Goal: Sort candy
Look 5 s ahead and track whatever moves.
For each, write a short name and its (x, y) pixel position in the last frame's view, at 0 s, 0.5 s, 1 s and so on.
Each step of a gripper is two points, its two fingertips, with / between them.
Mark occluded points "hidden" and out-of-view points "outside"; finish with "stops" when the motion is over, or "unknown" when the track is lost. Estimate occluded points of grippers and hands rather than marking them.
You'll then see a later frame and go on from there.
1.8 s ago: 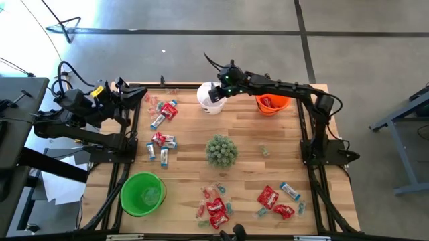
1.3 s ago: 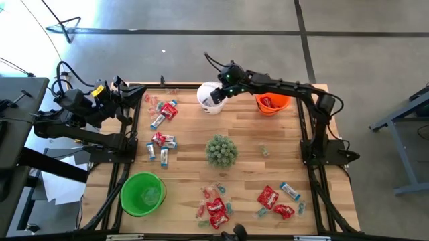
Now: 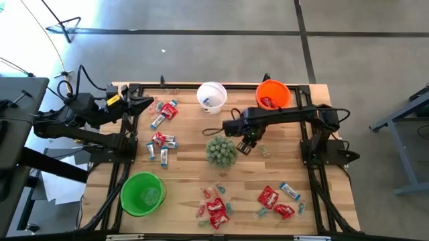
robot's left gripper: (155, 99)/(155, 100) (156, 103)/(156, 103) (156, 107)/(156, 107) (155, 102)/(155, 102) (153, 98)/(153, 98) (156, 95)/(156, 95) (161, 99)/(161, 99) stops
robot's right gripper: (253, 142)/(257, 138) (260, 149)/(264, 145) (263, 153)/(268, 149) (270, 139)/(275, 135) (271, 143)/(276, 141) (266, 153)/(271, 151) (264, 152)/(269, 151) (265, 150)/(269, 149) (260, 153)/(264, 152) (262, 152)/(262, 152) (256, 141)/(256, 141)

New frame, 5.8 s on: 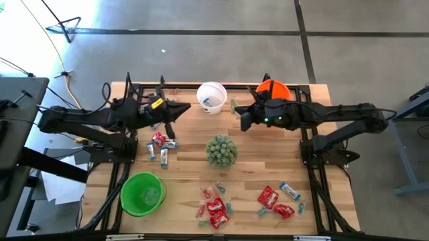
green wrapped candy: (233, 105) (220, 120) (220, 118) (221, 116) (221, 116) (221, 116) (221, 116) (221, 114) (220, 102) (200, 133) (151, 180)
robot's left gripper: (191, 105)/(191, 105) (204, 107)/(204, 108) (212, 107)/(214, 111) (219, 107)/(220, 111) (221, 110)/(222, 114) (222, 112)/(222, 113) (222, 113)/(222, 113) (222, 113)/(222, 113) (220, 100)/(220, 100) (198, 133)/(198, 133) (157, 178)/(157, 178)
robot's right gripper: (235, 109)/(235, 109) (223, 124)/(223, 124) (223, 120)/(223, 120) (222, 117)/(222, 117) (222, 115)/(222, 115) (222, 115)/(222, 115) (221, 115)/(222, 114) (224, 118)/(227, 112) (239, 120)/(243, 115) (248, 125)/(252, 120) (249, 127)/(253, 122)

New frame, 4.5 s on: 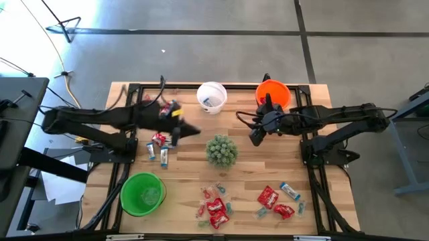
green wrapped candy: (200, 133) (151, 180) (137, 191) hidden (146, 196) stops
robot's left gripper: (198, 133)/(198, 133) (157, 178)/(157, 178) (143, 188)/(144, 188) (142, 189)/(144, 191) (167, 175)/(169, 177) (172, 130)/(174, 132) (167, 107)/(170, 109) (169, 100)/(172, 102) (172, 95)/(174, 97) (172, 98)/(174, 101) (170, 94)/(171, 97)
robot's right gripper: (248, 125)/(252, 120) (249, 127)/(253, 122) (249, 126)/(253, 121) (249, 126)/(253, 121) (249, 124)/(254, 119) (254, 125)/(258, 120) (259, 118)/(264, 114) (262, 104)/(267, 101) (263, 102)/(269, 99) stops

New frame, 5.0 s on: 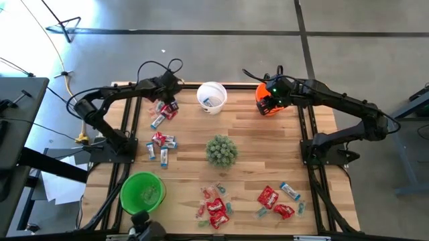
green wrapped candy: (146, 195) (148, 193) (148, 192) (148, 190) (148, 188) (148, 185) stops
green bucket: (143, 193) (144, 191) (144, 190) (144, 188) (144, 185) (144, 182) stops
robot's left gripper: (170, 94)/(171, 97) (170, 89)/(171, 92) (172, 90)/(173, 93) (174, 96)/(176, 99) (173, 93)/(174, 96) (172, 90)/(174, 93) (172, 93)/(173, 95) (172, 96)/(172, 96) (172, 90)/(172, 90) (172, 88)/(172, 88) (173, 95)/(173, 97)

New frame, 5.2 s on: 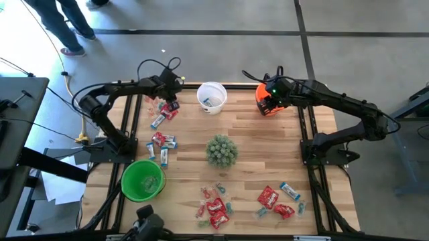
teal wrapped candy: (152, 111) (152, 111) (152, 111) (152, 111) (151, 109) hidden hidden hidden hidden (150, 182) (150, 182)
robot's left gripper: (174, 95)/(175, 97) (172, 92)/(175, 98) (173, 98)/(176, 103) (174, 102)/(174, 102) (175, 96)/(175, 96) (173, 128)/(173, 128) (156, 169)/(156, 169) (145, 174)/(146, 174) (147, 174)/(149, 177) (155, 135)/(158, 137) (145, 109)/(148, 111)
robot's right gripper: (265, 101)/(271, 98) (265, 101)/(271, 98) (265, 101)/(271, 98) (265, 101)/(271, 98) (265, 101)/(271, 98) (269, 104)/(275, 100) (278, 111)/(283, 107) (275, 115)/(279, 111) (274, 113)/(279, 109) (270, 112)/(275, 108) (264, 104)/(269, 101)

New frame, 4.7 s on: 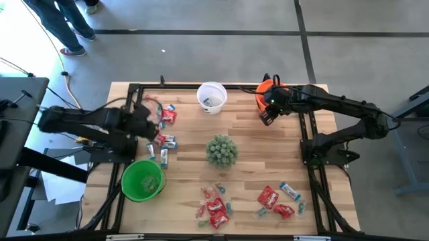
robot's left gripper: (145, 118)/(148, 120) (147, 104)/(150, 106) (149, 100)/(151, 101) (156, 101)/(159, 103) (155, 98)/(160, 99) (155, 96)/(159, 97) (168, 93)/(171, 93) (160, 92)/(164, 92) (159, 83)/(163, 84) (153, 97)/(157, 99) (150, 97)/(154, 98)

